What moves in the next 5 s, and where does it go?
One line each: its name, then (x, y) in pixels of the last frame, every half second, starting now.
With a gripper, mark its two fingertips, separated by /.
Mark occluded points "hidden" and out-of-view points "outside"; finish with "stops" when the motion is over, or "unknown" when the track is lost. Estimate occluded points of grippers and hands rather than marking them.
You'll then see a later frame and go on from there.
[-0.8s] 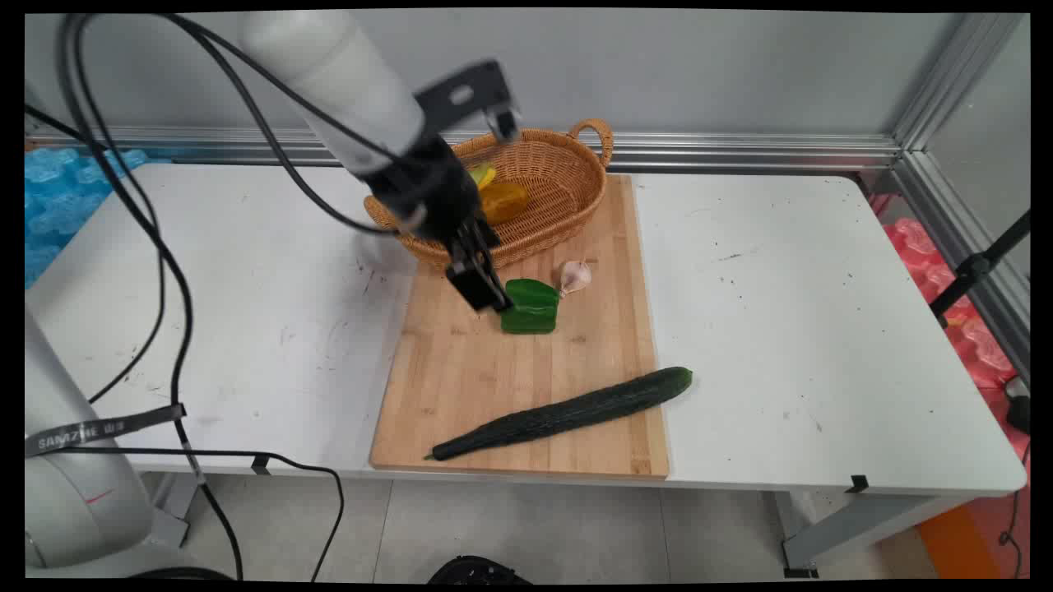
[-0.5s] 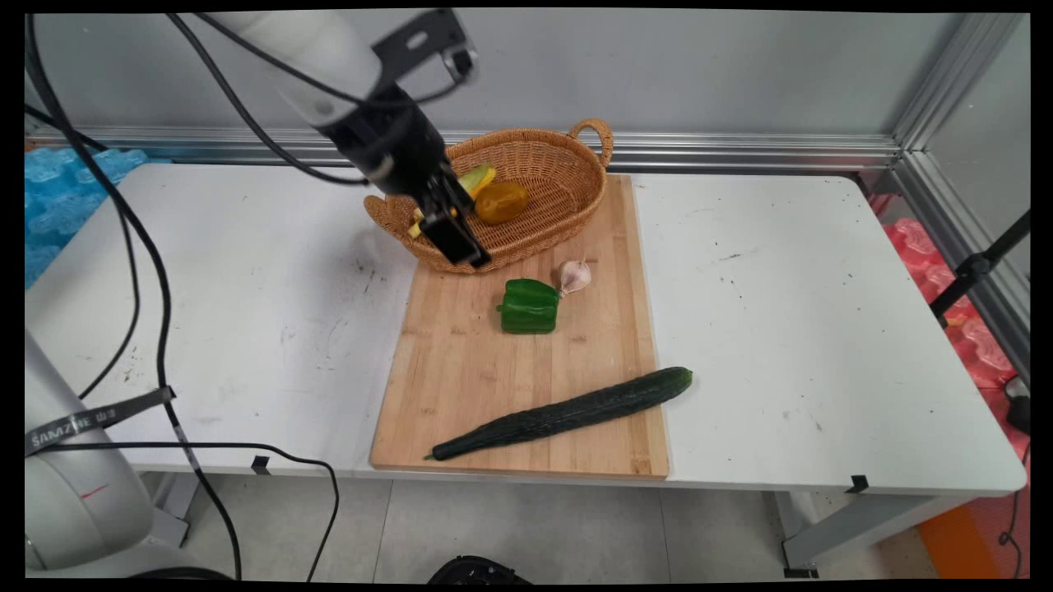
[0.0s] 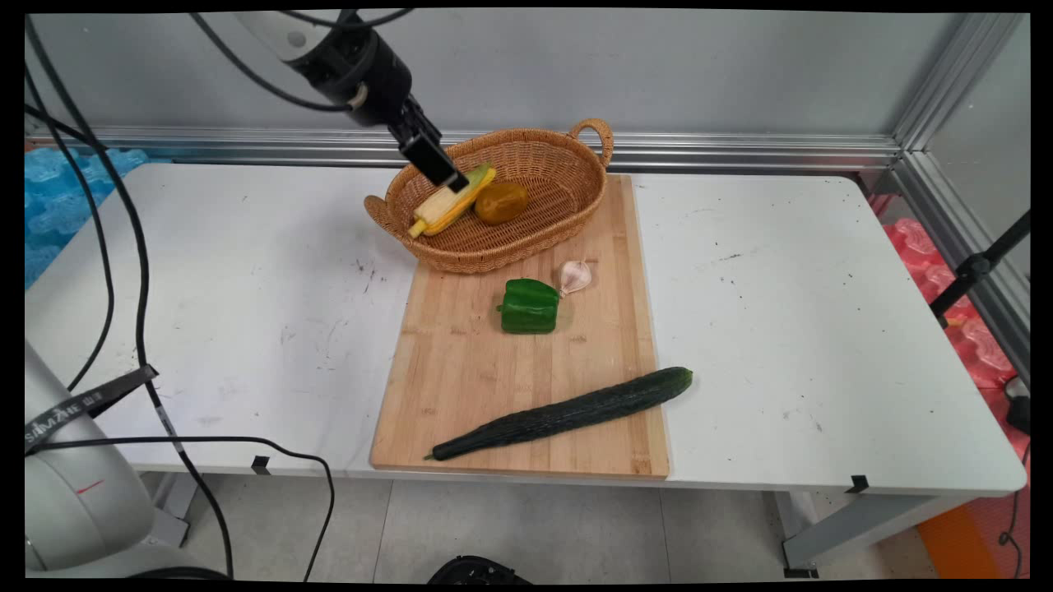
yellow-brown potato: (502, 202) (502, 202) (502, 202) (502, 202) (502, 202) (503, 185) (499, 179) (481, 211) (468, 255) (466, 311) (463, 345)
robot gripper: (456, 189)/(466, 179) (482, 184)/(485, 173) (508, 179)/(505, 168) (512, 195)/(504, 179) (516, 212)/(502, 189) (517, 197)/(503, 174) (510, 193)/(499, 167) (485, 231)/(482, 194) (466, 278)/(471, 234) (460, 334)/(474, 291) (451, 372)/(477, 321)

